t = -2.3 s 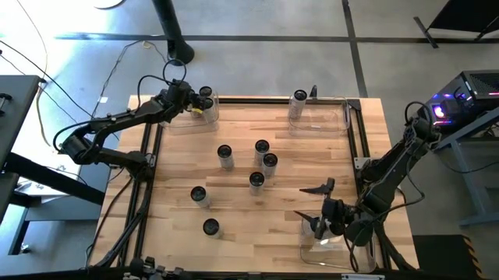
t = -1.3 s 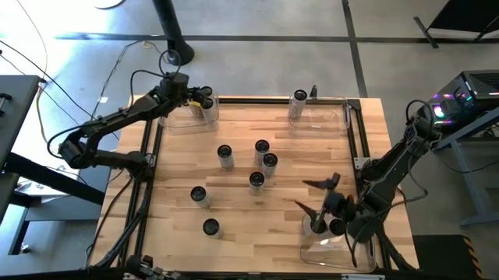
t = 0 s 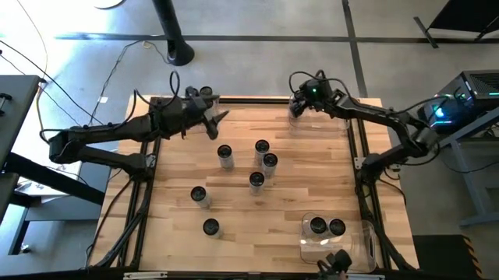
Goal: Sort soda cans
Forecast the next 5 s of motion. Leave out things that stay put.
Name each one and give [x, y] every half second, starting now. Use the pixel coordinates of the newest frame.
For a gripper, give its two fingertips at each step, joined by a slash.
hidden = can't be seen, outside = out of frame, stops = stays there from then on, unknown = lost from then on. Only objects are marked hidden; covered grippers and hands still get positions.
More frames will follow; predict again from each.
silver can with black top: [297, 104] [298, 105] [292, 104] [279, 191] [268, 215] [262, 210] stops
robot's left gripper: [220, 97]/[229, 111] [224, 103]/[232, 118] [227, 111]/[234, 128] [232, 146]/[234, 166] [235, 181]/[234, 201] [236, 185]/[234, 204] [235, 185]/[233, 204] [247, 197]/[240, 214] [269, 201]/[259, 218] [270, 197]/[262, 214] [271, 194]/[265, 212]
robot's right gripper: [291, 100]/[303, 92] [292, 100]/[301, 94] [294, 104]/[302, 94] [284, 194]/[281, 179] [267, 220]/[263, 206] [261, 213]/[258, 199] [260, 213]/[257, 194] [287, 203]/[283, 182] [293, 207]/[290, 185] stops

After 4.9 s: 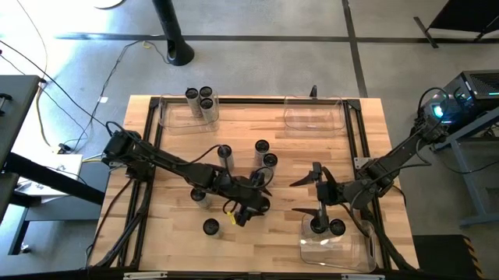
silver can with black top: [262, 209] [261, 207] [261, 206] [254, 184] [209, 117] [192, 111] [194, 114] stops
robot's left gripper: [272, 195]/[265, 213] [267, 194]/[261, 211] [266, 195]/[261, 209] [255, 170]/[252, 187] [203, 105]/[211, 119] [183, 100]/[193, 109] [190, 105]/[199, 113] [192, 107]/[203, 117] [192, 102]/[203, 113] [193, 104]/[203, 117] [197, 116]/[206, 131]
robot's right gripper: [292, 209]/[290, 187] [292, 209]/[290, 187] [292, 209]/[290, 187] [292, 209]/[290, 187] [292, 207]/[290, 185] [292, 207]/[290, 185] [292, 207]/[290, 185] [291, 206]/[290, 184] [290, 202]/[290, 181] [267, 168]/[274, 151] [254, 149]/[263, 135]

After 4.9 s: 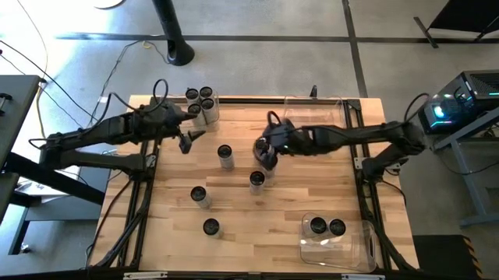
silver can with black top: [261, 152] [261, 152] [261, 152] [263, 152] [275, 150] [311, 156] [326, 191] [329, 236] [335, 246] [332, 248] [327, 248]
robot's right gripper: [255, 150]/[264, 136] [251, 152]/[260, 138] [257, 151]/[266, 138] [257, 155]/[265, 143] [273, 141]/[280, 129] [324, 147]/[333, 137] [328, 182]/[333, 171] [335, 243]/[337, 229] [338, 252]/[343, 239] [334, 252]/[339, 238] [326, 256]/[332, 241]

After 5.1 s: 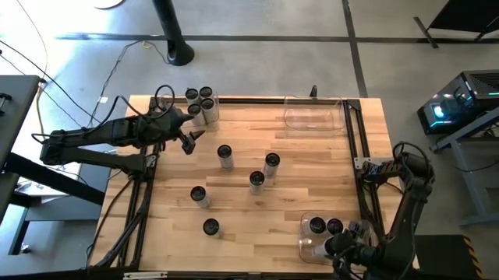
silver can with black top: [327, 248] [321, 251] [312, 248] [305, 245] stops
robot's left gripper: [194, 116]/[204, 130] [194, 117]/[204, 130] [194, 117]/[204, 130] [194, 117]/[204, 130] [194, 117]/[204, 130] [200, 120]/[210, 133] [202, 122]/[211, 137] stops
robot's right gripper: [326, 256]/[331, 242] [322, 259]/[325, 243] [309, 256]/[309, 240] [305, 254]/[307, 234] [306, 254]/[305, 232] [272, 222]/[267, 202] [255, 190]/[252, 173] stops

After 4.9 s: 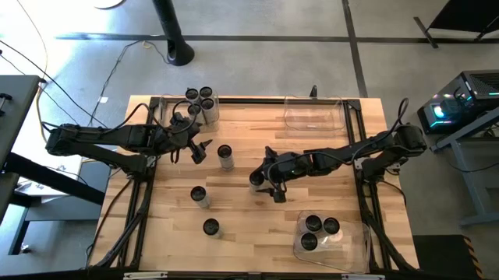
silver can with black top: [257, 184] [256, 185] [256, 185] [256, 186] [271, 199] [340, 258] [333, 253] [326, 249] [320, 246] stops
robot's right gripper: [256, 192]/[253, 175] [255, 194]/[251, 177] [252, 191]/[250, 174] [251, 192]/[249, 177] [267, 207]/[264, 191] [341, 264]/[334, 244] [332, 259]/[331, 242] [324, 255]/[323, 239] [319, 254]/[318, 233] [320, 256]/[318, 234] [321, 254]/[320, 230]

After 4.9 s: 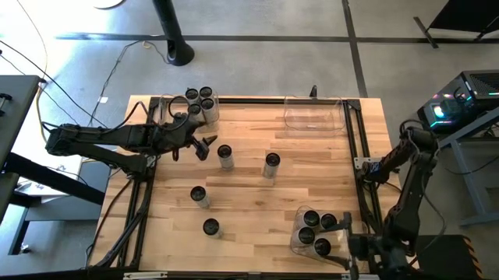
robot's left gripper: [206, 122]/[217, 136] [220, 123]/[227, 139] [220, 95]/[230, 112] [225, 101]/[230, 119] [225, 103]/[231, 122] [223, 109]/[229, 126] stops
robot's right gripper: [321, 256]/[319, 233] [289, 209]/[292, 188] [263, 162]/[263, 143] [265, 144]/[264, 127] [270, 162]/[269, 144] [271, 169]/[272, 152] [273, 167]/[275, 150] [273, 164]/[275, 148] [269, 168]/[271, 150] [266, 171]/[268, 153] [261, 168]/[262, 157]

